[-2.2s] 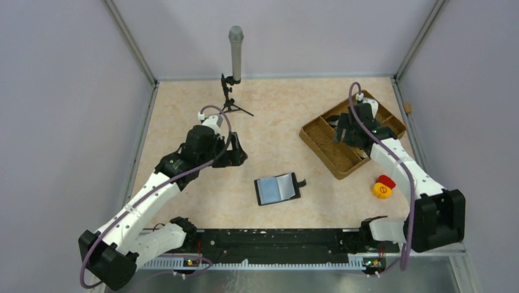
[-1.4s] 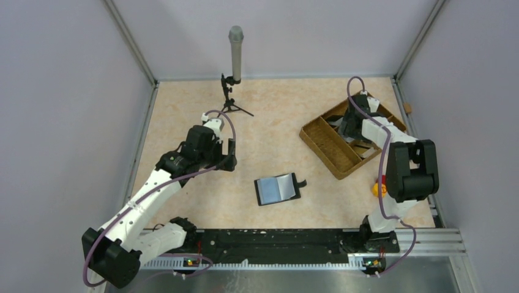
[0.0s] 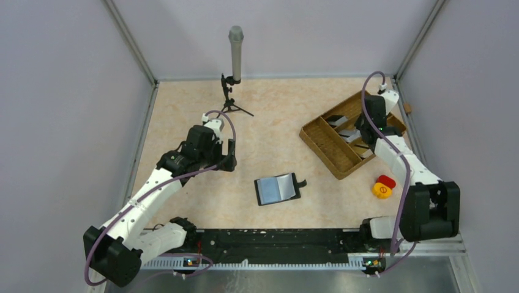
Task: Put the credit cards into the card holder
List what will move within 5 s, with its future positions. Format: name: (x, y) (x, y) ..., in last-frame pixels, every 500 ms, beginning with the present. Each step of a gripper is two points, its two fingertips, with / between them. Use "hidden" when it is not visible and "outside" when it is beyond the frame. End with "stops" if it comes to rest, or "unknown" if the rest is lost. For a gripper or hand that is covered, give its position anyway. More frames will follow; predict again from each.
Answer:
silver credit card: (358, 132) (329, 157) (300, 181) (281, 198) (282, 194) stops
robot's left gripper: (212, 160)/(235, 163) (225, 161)/(245, 167) (256, 180)/(266, 184) (280, 199)/(280, 199) (278, 186)/(278, 186) (271, 183)/(279, 184) (252, 195)/(265, 191) (252, 196)/(263, 192) (255, 196)/(263, 193) stops
robot's right gripper: (365, 121)/(365, 121) (342, 117)/(342, 117) (289, 174)/(289, 174) (282, 186)/(282, 185) (280, 186)/(283, 183) (281, 180)/(281, 180) (285, 189)/(285, 189) (284, 188)/(284, 188) (284, 191)/(284, 191) (281, 192)/(281, 192) (276, 192)/(276, 192)

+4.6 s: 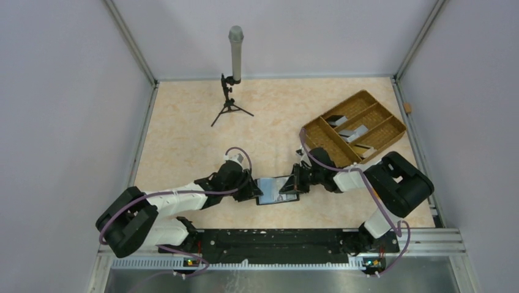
robot's right gripper: (280, 192)/(280, 192) (276, 192)/(276, 192) (279, 187)/(283, 187) (280, 186)/(288, 185) (275, 190)/(282, 189) (273, 190)/(282, 188) (293, 175)/(309, 174) (295, 185)/(308, 187) (290, 184)/(301, 184) (274, 190)/(284, 187) (267, 192)/(278, 187)

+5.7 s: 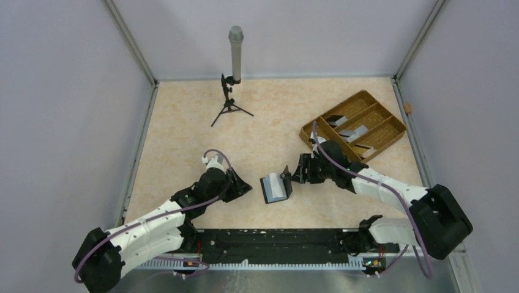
black card holder: (277, 187) (274, 187) (274, 188) (274, 189) (273, 187) (271, 166) (270, 162) (269, 164) (268, 167) (269, 172) (266, 175)
robot's left gripper: (243, 191)/(251, 187) (249, 182)/(264, 177) (259, 180)/(268, 179) (262, 184)/(266, 183) (261, 183)/(265, 182) (252, 151)/(269, 146) (262, 157)/(279, 151) (270, 156)/(271, 156) (262, 162)/(264, 161) (268, 165)/(269, 165) (268, 166)/(272, 165)
robot's right gripper: (292, 178)/(302, 178) (276, 186)/(288, 184) (275, 188)/(286, 187) (276, 193)/(284, 193) (278, 193)/(278, 193) (276, 169)/(277, 169) (276, 165)/(277, 165) (270, 171)/(282, 163) (284, 161)/(297, 157) (279, 176)/(282, 175) (276, 179)/(276, 179)

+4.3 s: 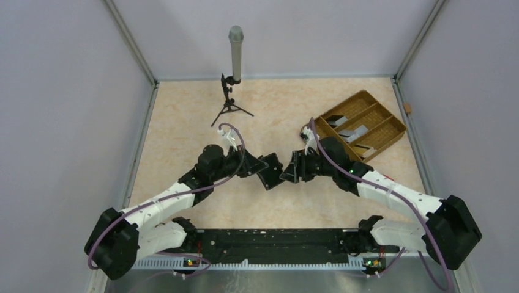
black card holder: (271, 171) (268, 173) (265, 176) (267, 176) (268, 176) (268, 176) (268, 176) (267, 177) (266, 179) stops
robot's left gripper: (266, 164)/(267, 164) (267, 165)/(270, 165) (266, 166)/(267, 166) (268, 165)/(269, 165) (270, 166)/(270, 166) (267, 172)/(269, 172) (268, 177)/(268, 177) (267, 180)/(267, 179) stops
robot's right gripper: (281, 175)/(289, 172) (280, 178)/(280, 178) (275, 180)/(276, 180) (275, 182)/(280, 178) (275, 179)/(275, 179) (276, 177)/(276, 177) (276, 179)/(277, 178) (283, 172)/(289, 169) (285, 172)/(288, 170) stops

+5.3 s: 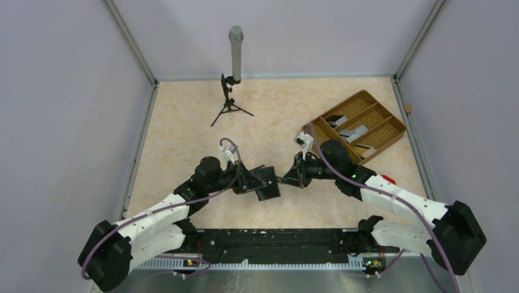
black card holder: (266, 183) (268, 191) (270, 195) stops
robot's left gripper: (265, 184)/(266, 183) (266, 194)/(267, 193) (269, 197)/(270, 196) stops
robot's right gripper: (280, 180)/(280, 180) (278, 190)/(278, 190) (275, 196)/(275, 196) (275, 196)/(275, 196) (275, 197)/(275, 197) (275, 196)/(275, 196) (272, 198)/(272, 198) (273, 186)/(281, 181) (280, 191)/(285, 189) stops

